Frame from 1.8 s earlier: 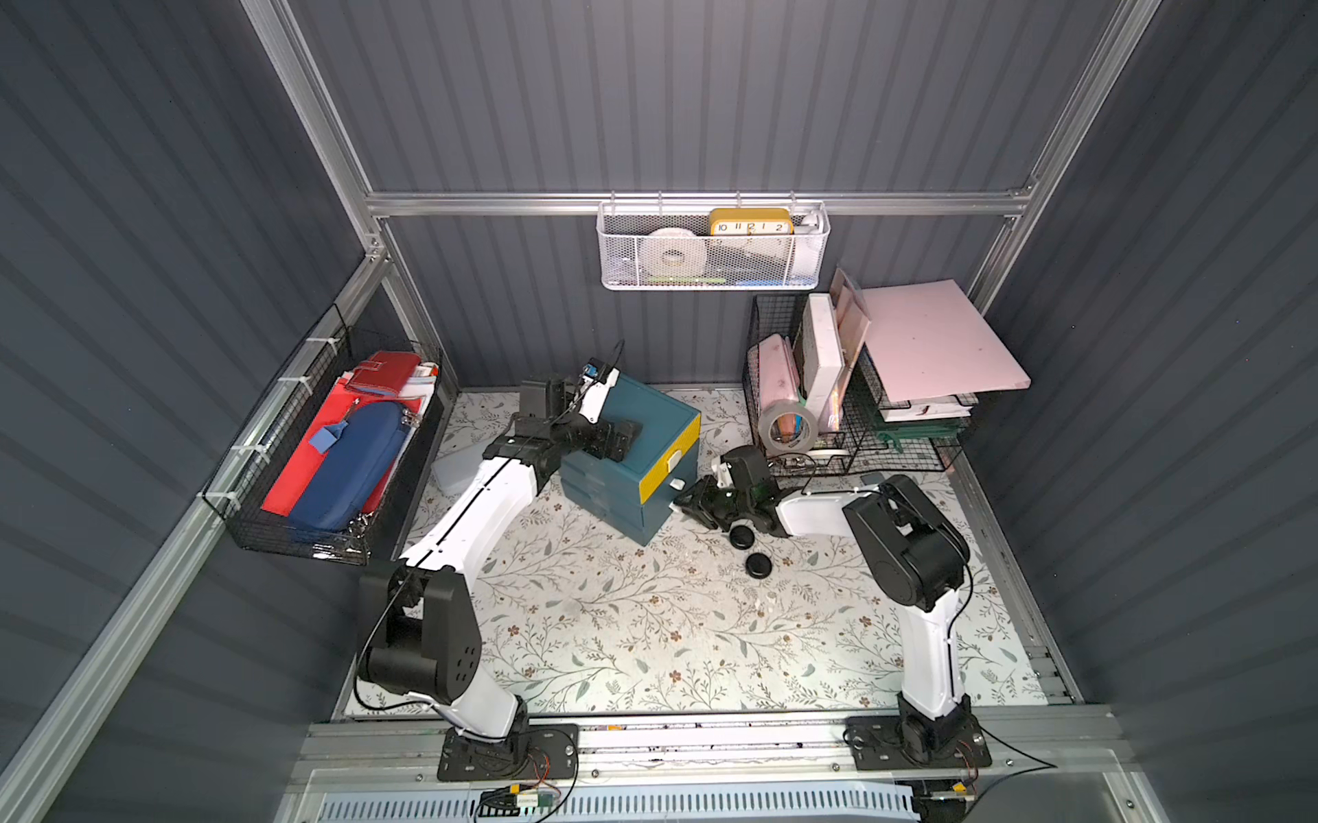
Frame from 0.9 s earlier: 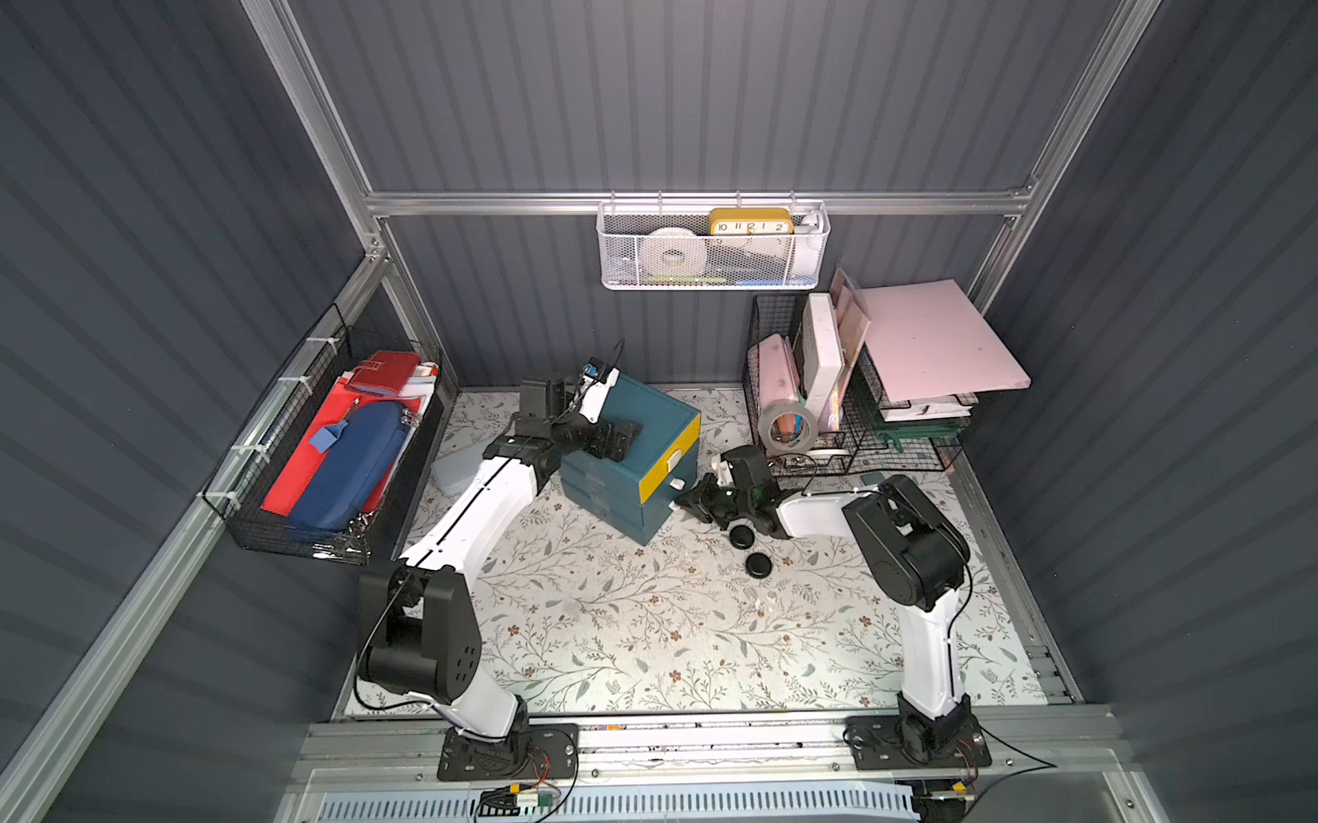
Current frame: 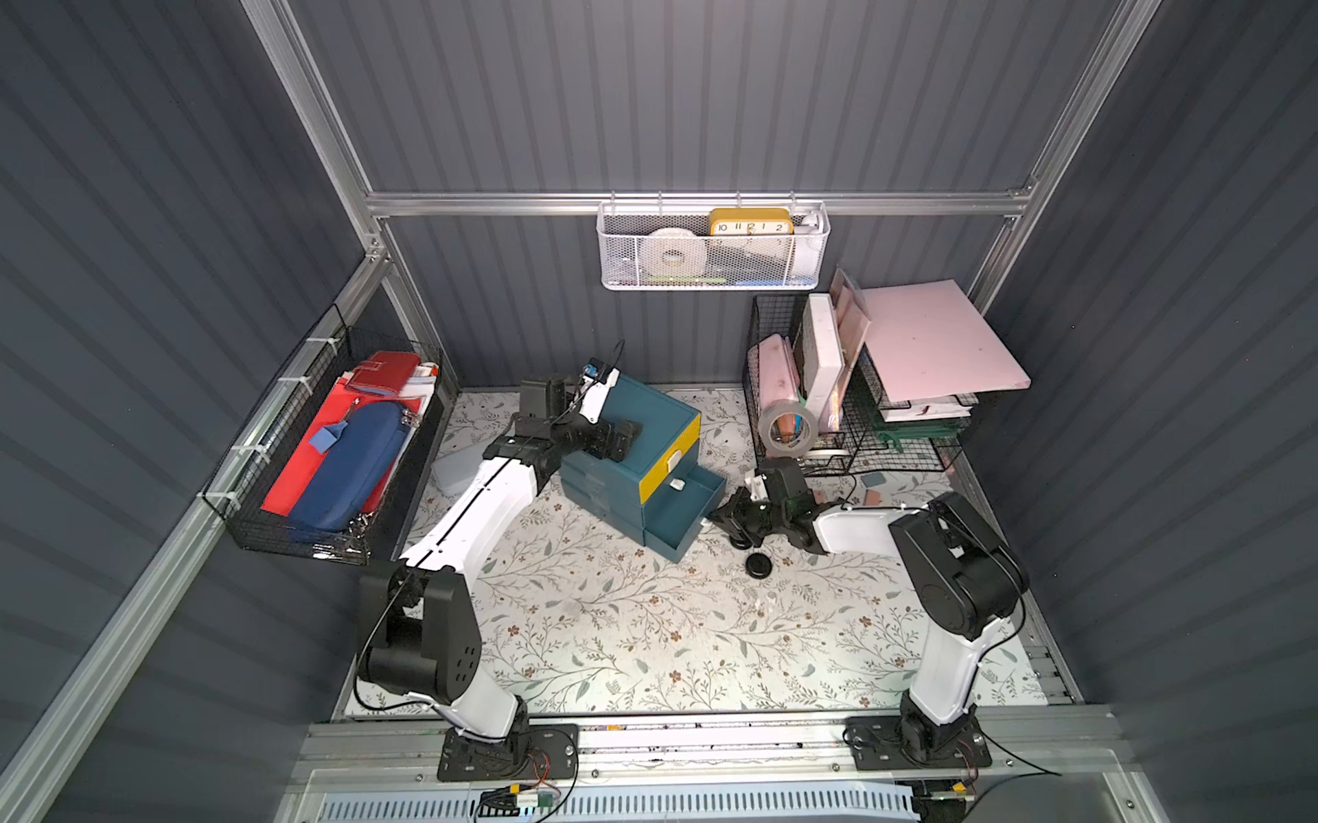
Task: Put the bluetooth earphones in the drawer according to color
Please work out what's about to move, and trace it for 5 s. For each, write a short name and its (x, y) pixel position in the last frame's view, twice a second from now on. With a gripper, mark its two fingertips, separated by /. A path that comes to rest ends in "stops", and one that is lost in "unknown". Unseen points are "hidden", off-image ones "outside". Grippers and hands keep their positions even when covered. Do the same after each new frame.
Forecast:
round black earphone case: (758, 564) (758, 564) (758, 564) (758, 564) (758, 566) (760, 573) (762, 576) (762, 576) (762, 576) (756, 561) (729, 510)
right gripper: (706, 514)/(711, 521) (711, 516)/(715, 523) (719, 496)/(727, 510) (747, 514)/(749, 538) (751, 536)/(753, 563) (745, 550)/(750, 574) (742, 557)/(751, 578) (744, 567)/(759, 583) (747, 573)/(765, 583) (742, 555)/(755, 570) (719, 498)/(724, 520)

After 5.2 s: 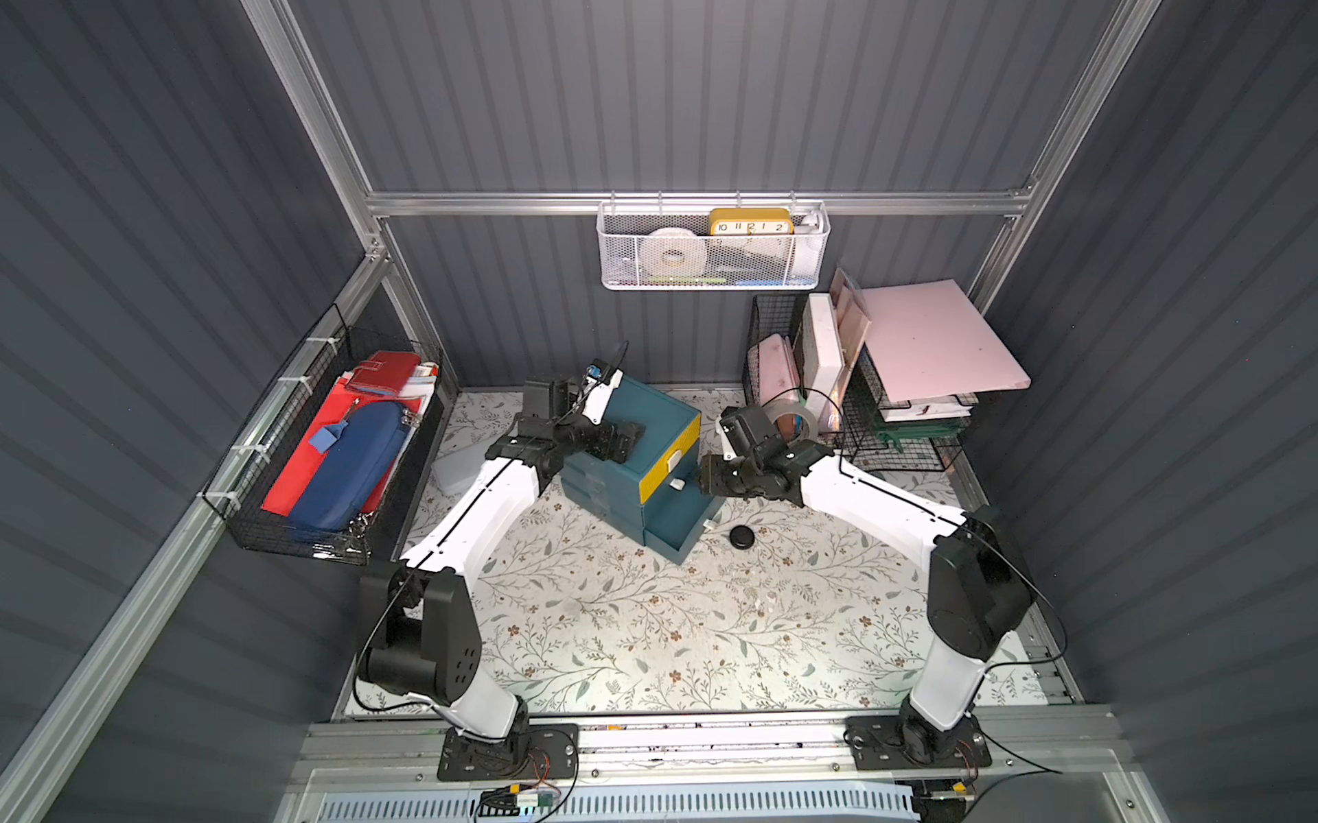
round black earphone case: (713, 479) (697, 484) (694, 488) (695, 489) (695, 491) stops
right gripper: (704, 465)/(706, 490) (691, 470)/(691, 492) (686, 475)/(688, 496) (688, 474)/(690, 496) (697, 472)/(698, 495) (717, 467)/(718, 494) (736, 491)/(736, 522) (733, 501)/(737, 532) (725, 512)/(731, 541) stops

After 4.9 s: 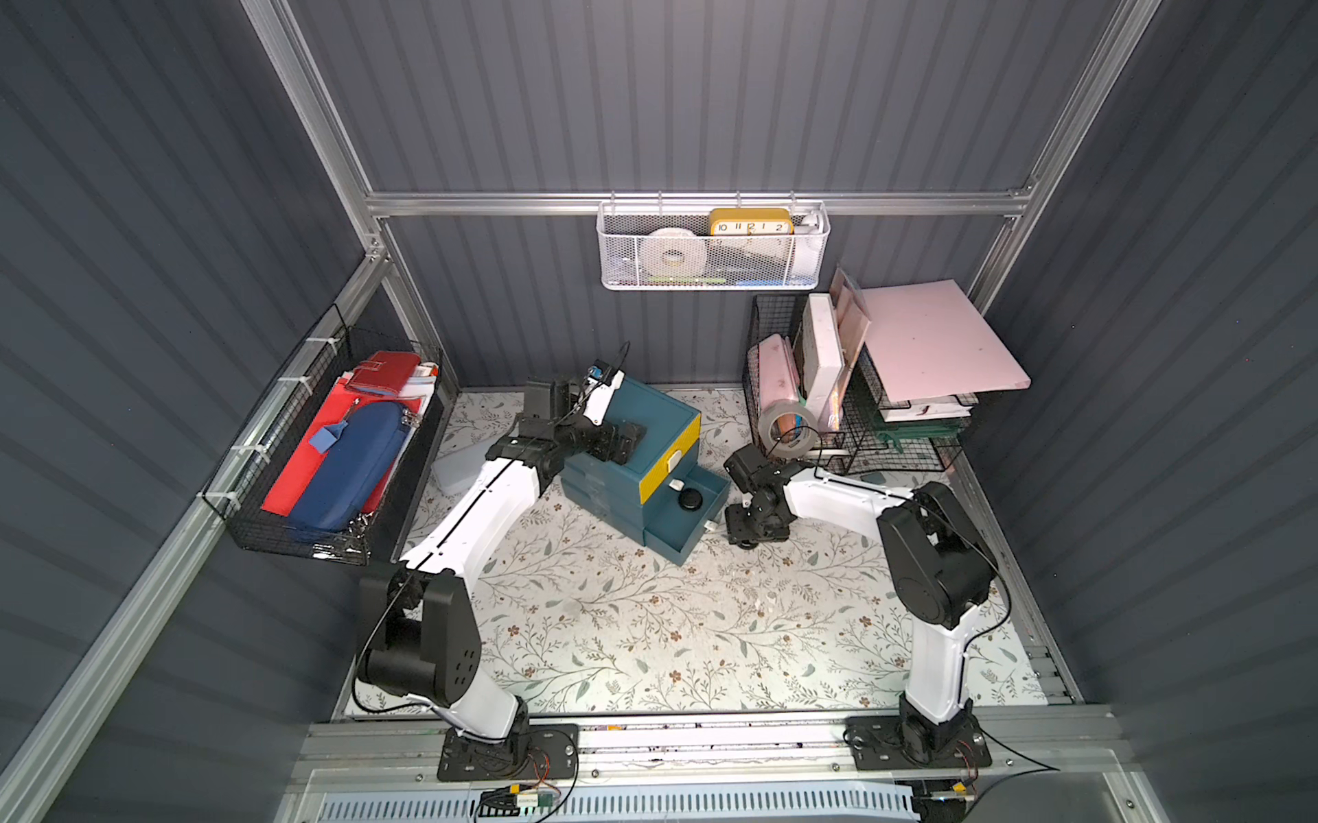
round black earphone case: (745, 537) (748, 537) (748, 537) (736, 506) (717, 488) (700, 491) (691, 516) stops
right gripper: (729, 521)/(737, 545) (731, 525)/(739, 545) (733, 527)/(741, 547) (726, 494)/(731, 516) (709, 474)/(712, 498) (694, 471)/(696, 497) (694, 471)/(696, 500) (708, 473)/(710, 500) (730, 490)/(731, 507) (726, 500)/(728, 511) (716, 501)/(719, 510)

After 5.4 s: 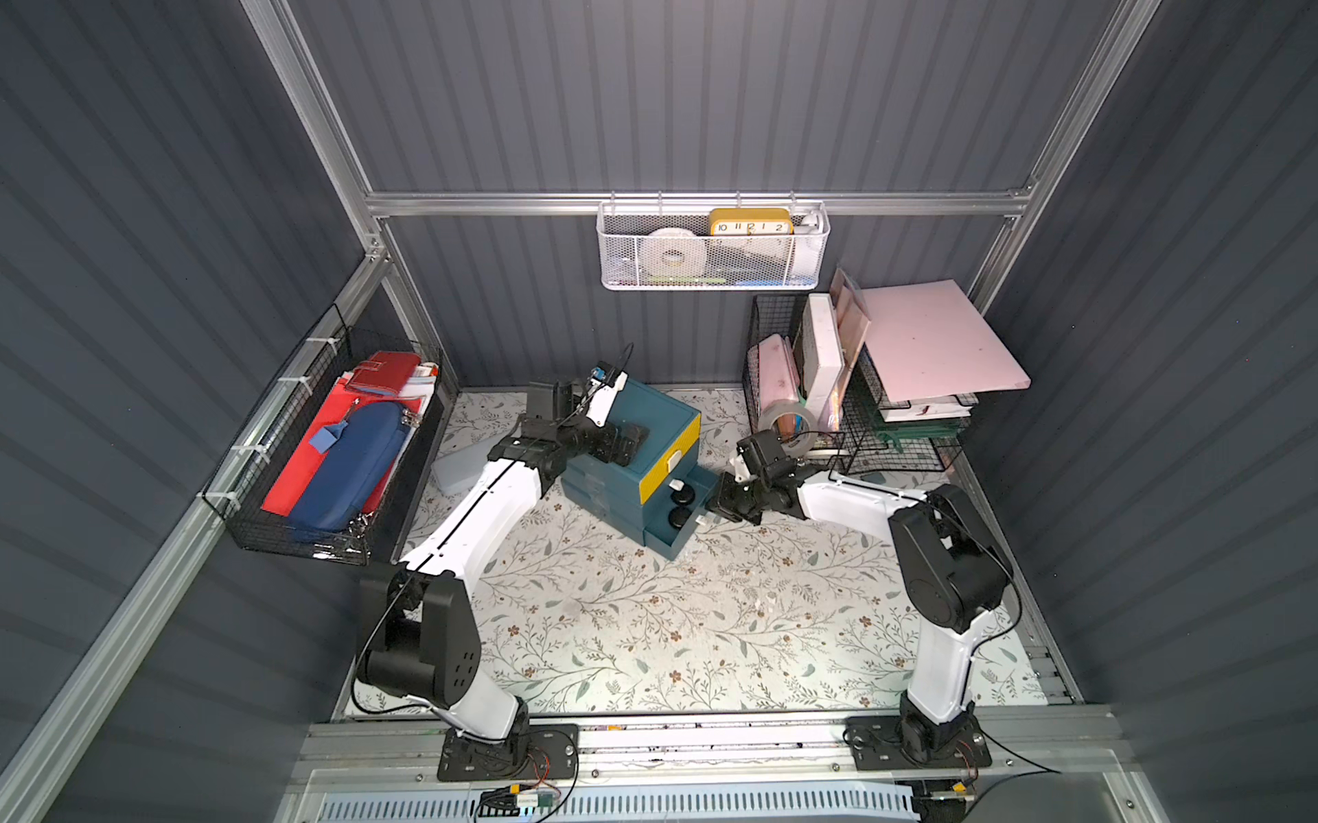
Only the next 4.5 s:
left gripper: (647, 430)/(628, 463) (647, 431)/(628, 464) (647, 432)/(628, 465) (616, 441)/(606, 474) (564, 455)/(569, 488) (539, 465)/(551, 497) (531, 472)/(546, 503) (527, 477)/(543, 508) (536, 476)/(551, 507) (546, 475)/(558, 506)
right gripper: (706, 500)/(711, 508) (691, 491)/(695, 499) (686, 483)/(690, 491) (737, 474)/(739, 487) (823, 462)/(820, 481) (855, 463)/(848, 486) (853, 475)/(842, 497) stops

